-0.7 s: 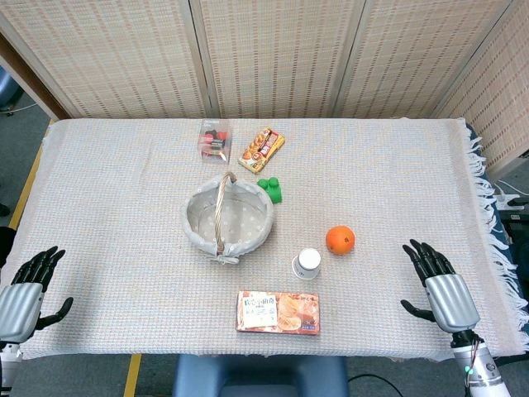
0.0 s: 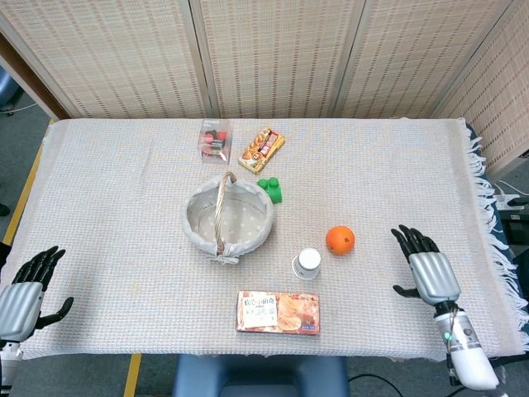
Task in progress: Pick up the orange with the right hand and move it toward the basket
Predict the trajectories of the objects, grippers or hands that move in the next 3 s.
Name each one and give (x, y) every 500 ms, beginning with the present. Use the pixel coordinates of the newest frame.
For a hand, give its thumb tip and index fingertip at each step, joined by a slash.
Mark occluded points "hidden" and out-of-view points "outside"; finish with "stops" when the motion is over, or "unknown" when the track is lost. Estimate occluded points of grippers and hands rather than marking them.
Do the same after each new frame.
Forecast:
orange: (340, 240) (340, 240) (332, 236) (298, 204) (255, 216) (242, 223) (240, 217)
right robot hand: (394, 287)/(392, 230) (342, 267)/(336, 215) (317, 244)/(318, 195) (282, 214)/(288, 160) (240, 226)/(240, 178) (241, 232)/(238, 179) (261, 229)/(259, 174)

